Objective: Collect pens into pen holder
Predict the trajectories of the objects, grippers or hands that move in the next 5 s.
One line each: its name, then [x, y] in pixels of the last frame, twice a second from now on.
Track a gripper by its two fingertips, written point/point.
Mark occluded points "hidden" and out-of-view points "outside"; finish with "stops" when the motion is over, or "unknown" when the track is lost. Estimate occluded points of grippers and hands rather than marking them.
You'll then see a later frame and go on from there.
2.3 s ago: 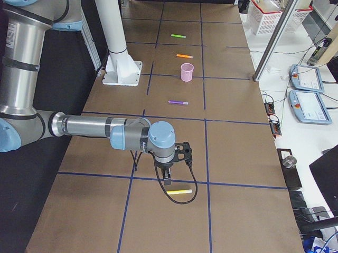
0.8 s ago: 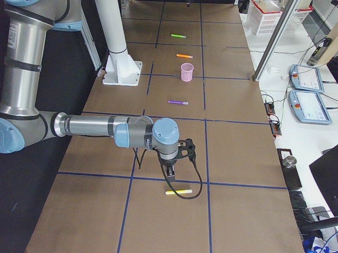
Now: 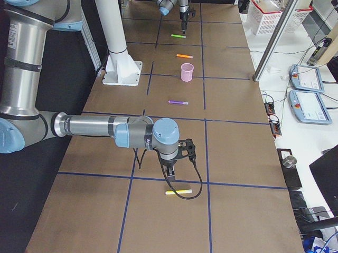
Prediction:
green pen: [178, 36] [178, 36] [179, 36] [179, 35] [182, 36] [187, 37] [190, 45] [192, 52] [193, 57] [194, 63] [192, 67]
robot's left gripper: [186, 30]/[184, 35] [183, 34]/[181, 38] [182, 35]/[180, 39] [182, 37]/[182, 38] [184, 36]/[183, 37] [191, 39]/[190, 40] [197, 44]/[196, 45] [197, 55]/[195, 55] [200, 60]/[199, 61] [200, 64]/[199, 64] [197, 66]/[195, 67]
robot's right gripper: [168, 159]/[171, 178] [168, 159]/[171, 178] [167, 159]/[170, 178] [167, 159]/[170, 178] [167, 159]/[170, 178] [167, 159]/[171, 178] [170, 155]/[173, 173] [173, 152]/[177, 171] stops

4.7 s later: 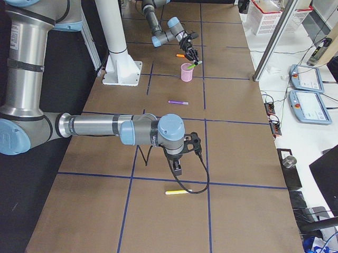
green pen: [194, 65] [190, 69] [187, 71] stops
yellow pen: [178, 192] [178, 192] [178, 192] [178, 192] [178, 192] [178, 192] [178, 192] [178, 192] [178, 192] [178, 192] [183, 187]
robot's left gripper: [198, 65]/[197, 66] [197, 66]/[194, 67] [198, 62]/[192, 65] [196, 56]/[189, 61] [195, 49]/[188, 53] [193, 39]/[188, 42] [193, 36]/[188, 39] stops
robot's right gripper: [173, 152]/[177, 171] [173, 152]/[177, 171] [173, 152]/[177, 171] [172, 152]/[176, 170] [173, 157]/[177, 175] [179, 171]/[183, 189] [181, 178]/[185, 194] [180, 181]/[183, 196] [180, 184]/[183, 197] [181, 186]/[183, 195] [184, 186]/[185, 189]

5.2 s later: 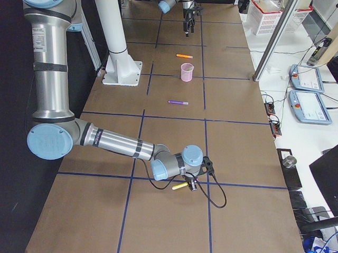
yellow pen: [185, 184] [197, 156] [206, 120] [212, 81] [203, 68] [197, 63] [194, 63] [191, 62] [188, 65] [186, 68] [185, 70]
robot's left gripper: [192, 34]/[188, 38] [191, 32]/[187, 37] [193, 28]/[188, 34] [193, 28]/[188, 34] [193, 28]/[187, 34] [192, 29]/[188, 34] [192, 29]/[188, 34] [192, 29]/[188, 34] [192, 29]/[188, 35] [190, 34]/[185, 39] [191, 45]/[187, 51]
robot's right gripper: [188, 181]/[189, 184] [199, 156]/[200, 159] [211, 115]/[213, 117] [214, 79]/[216, 81] [206, 63]/[207, 65] [197, 58]/[198, 60] [195, 59]/[195, 61] [193, 60]/[193, 62] [191, 56]/[192, 63] [193, 60]/[195, 69] [200, 65]/[201, 75]

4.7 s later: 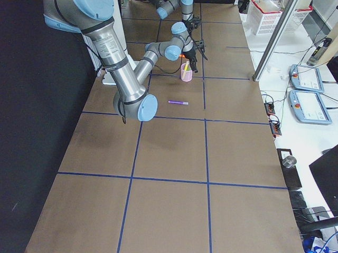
orange pen: [184, 56] hidden hidden hidden hidden hidden hidden hidden hidden hidden [192, 63]
robot's left gripper: [190, 38]/[185, 44] [191, 49]/[187, 54] [191, 54]/[189, 57] [190, 55]/[188, 59] [188, 57]/[187, 60] [188, 58]/[187, 59] [189, 55]/[189, 56] [196, 49]/[195, 50] [199, 48]/[199, 49] [194, 54]/[194, 55] [193, 58]/[194, 59]
robot's right gripper: [196, 62]/[197, 72] [202, 67]/[204, 77] [203, 71]/[205, 82] stops

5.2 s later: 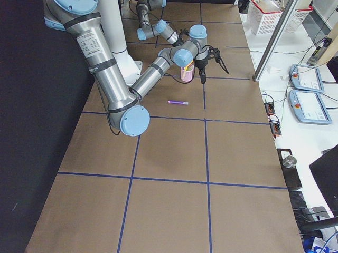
orange pen: [192, 63] [189, 67] [186, 70] hidden hidden hidden hidden hidden hidden hidden hidden
robot's left gripper: [194, 60]/[195, 60] [194, 60]/[195, 61] [191, 54]/[192, 57] [186, 47]/[185, 52] [188, 41]/[185, 47] stops
robot's right gripper: [201, 72]/[203, 83] [201, 73]/[203, 84] [201, 72]/[203, 83] [198, 74]/[199, 84] [192, 83]/[190, 92] [187, 93]/[186, 101] [186, 97]/[185, 104] [185, 100]/[184, 106] [184, 100]/[183, 106] stops

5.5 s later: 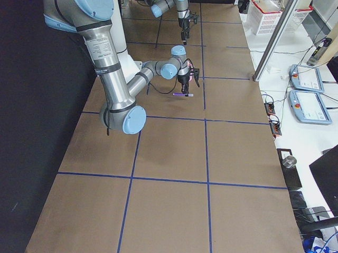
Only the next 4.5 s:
purple pen: [183, 94] [187, 82] [191, 70] [191, 66] [190, 67] [189, 68] [188, 71] [187, 72] hidden hidden
robot's left gripper: [188, 40]/[185, 46] [187, 37]/[184, 44] [188, 35]/[185, 42] [188, 35]/[185, 42] [188, 35]/[184, 42] [188, 35]/[184, 42] [188, 35]/[184, 42] [188, 35]/[185, 41] [193, 26]/[190, 32] [197, 10]/[194, 15]
robot's right gripper: [187, 95]/[187, 96] [193, 80]/[193, 81] [197, 68]/[196, 70] [198, 63]/[197, 65] [196, 66]/[195, 67] [192, 67]/[192, 69] [193, 62]/[190, 71] [197, 66]/[194, 76] [199, 75]/[199, 85] [201, 95]/[205, 107]

